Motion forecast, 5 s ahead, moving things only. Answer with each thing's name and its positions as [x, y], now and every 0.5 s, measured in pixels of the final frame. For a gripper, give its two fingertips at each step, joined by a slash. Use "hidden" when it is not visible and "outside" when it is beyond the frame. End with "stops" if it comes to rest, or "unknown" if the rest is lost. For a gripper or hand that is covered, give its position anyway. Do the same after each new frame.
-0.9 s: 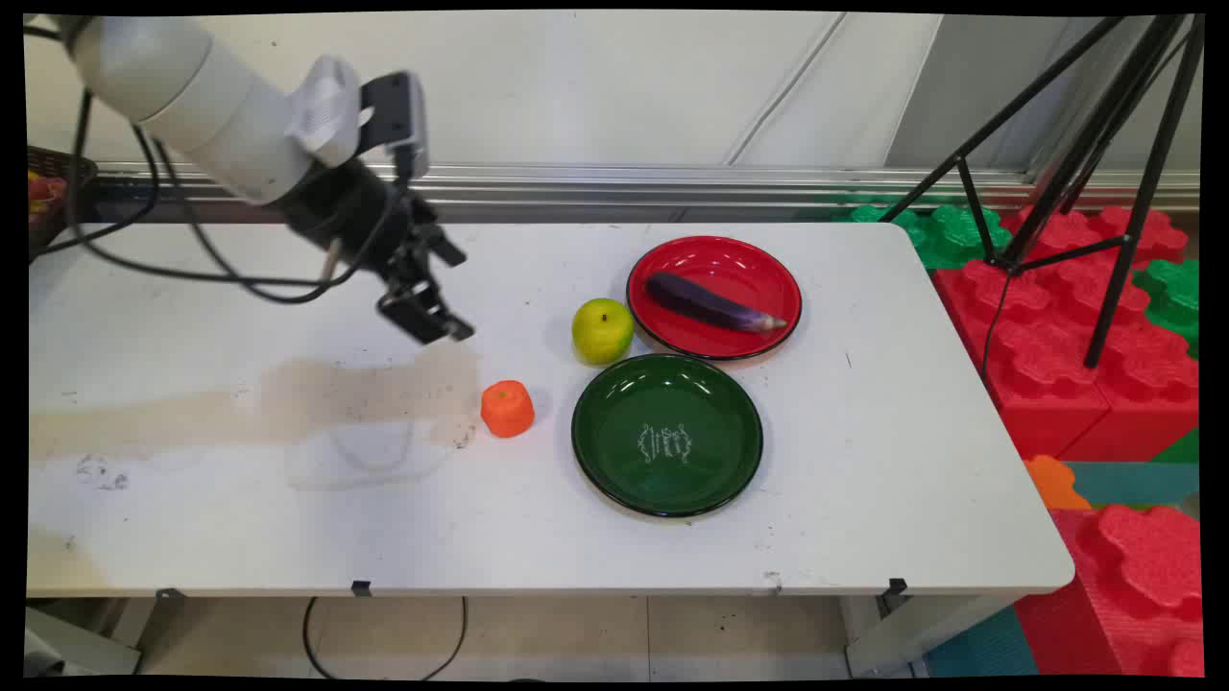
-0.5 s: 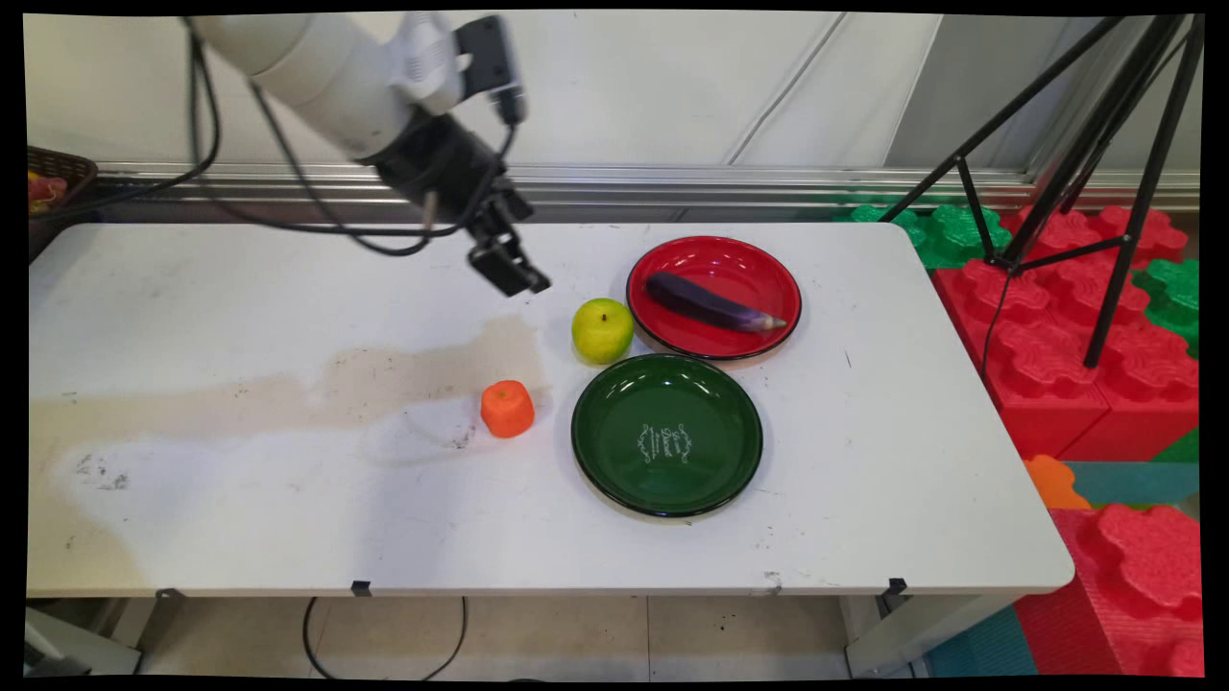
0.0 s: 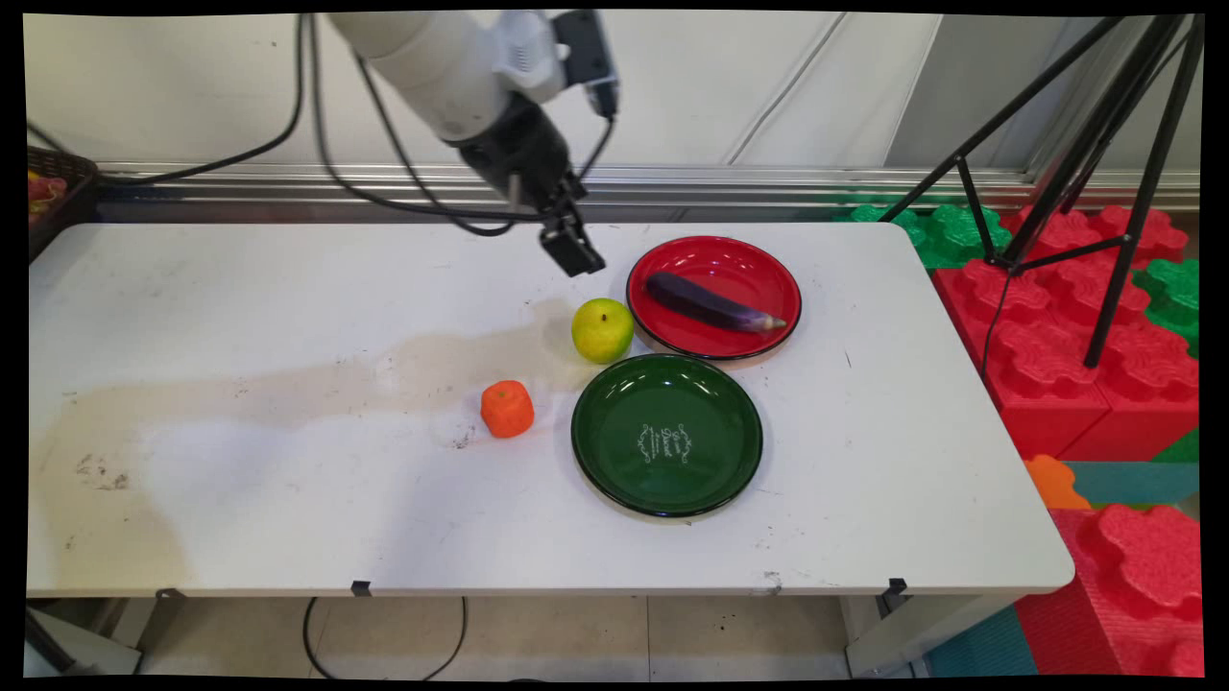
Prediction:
purple eggplant: [710, 305] [710, 305] [710, 305] [711, 305] [712, 304] [713, 296] [708, 275] [683, 242] [625, 217] [568, 217] [533, 239]
black robot gripper: [597, 267]/[580, 196] [631, 274]/[618, 208] [659, 299]/[653, 239] [680, 315]/[678, 264] [692, 322]/[690, 278] [697, 317]/[696, 282] [691, 298]/[691, 268] [666, 269]/[667, 236] [611, 245]/[612, 210] [555, 246]/[556, 210] [518, 267]/[521, 232]

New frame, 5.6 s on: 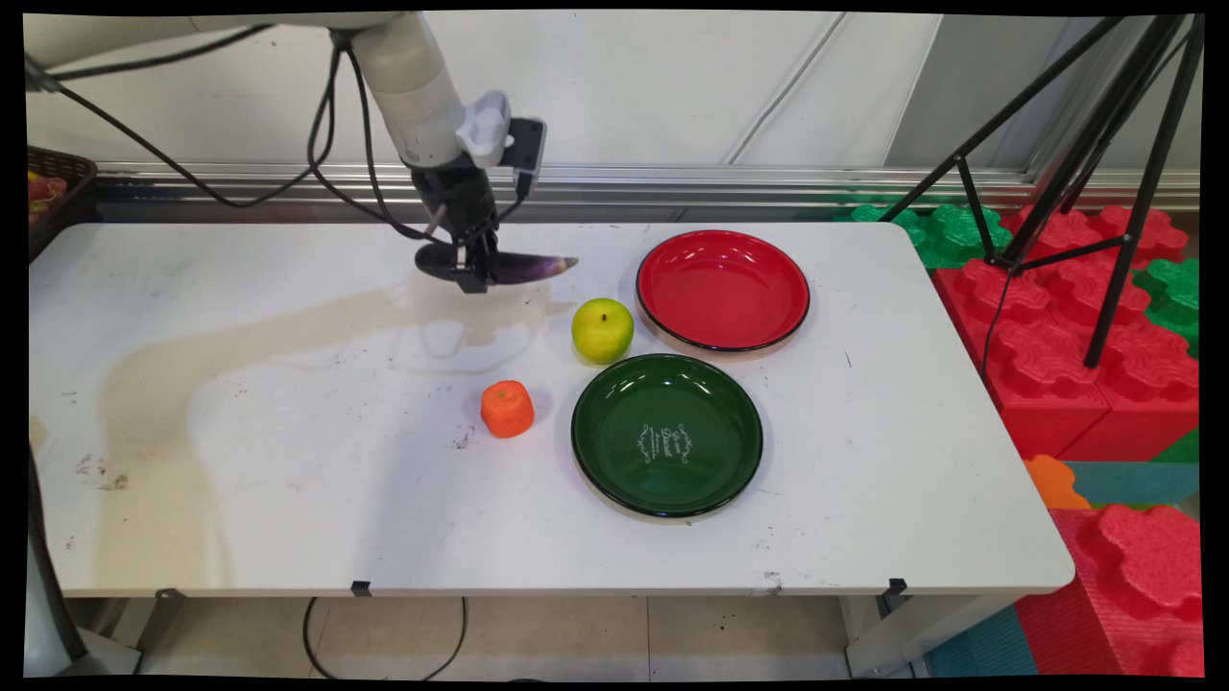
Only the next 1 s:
purple eggplant: [492, 265] [495, 280] [498, 295]
black robot gripper: [474, 292]/[478, 259] [481, 305]/[486, 274] [487, 317]/[494, 288]

